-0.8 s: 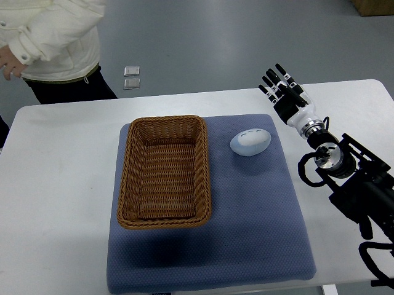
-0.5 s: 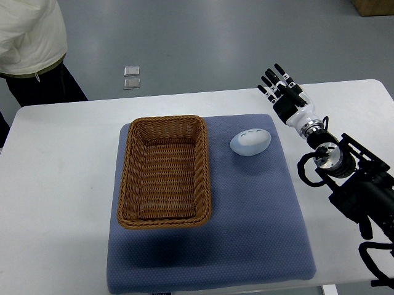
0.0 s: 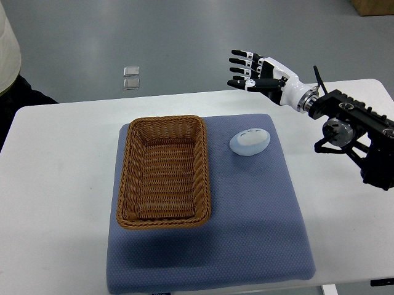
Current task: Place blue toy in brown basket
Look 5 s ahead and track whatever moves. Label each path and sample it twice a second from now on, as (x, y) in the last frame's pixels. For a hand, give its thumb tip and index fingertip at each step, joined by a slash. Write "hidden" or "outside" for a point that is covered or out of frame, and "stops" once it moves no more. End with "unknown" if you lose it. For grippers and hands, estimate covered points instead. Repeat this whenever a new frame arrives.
pale blue egg-shaped toy: (250, 142) (250, 142) (250, 142) (250, 142) (245, 123) (228, 109) (176, 125) (158, 150) (167, 155) (170, 163) (166, 166)
right robot hand: (229, 83)/(233, 52) (238, 108)/(232, 78) (247, 133)/(232, 105) (257, 158)/(232, 131) (250, 134)/(233, 109) (233, 116)/(221, 93) (182, 131)/(166, 108) (163, 158)/(149, 136) (170, 163)/(159, 141) (174, 173)/(162, 150) (172, 173)/(152, 148)

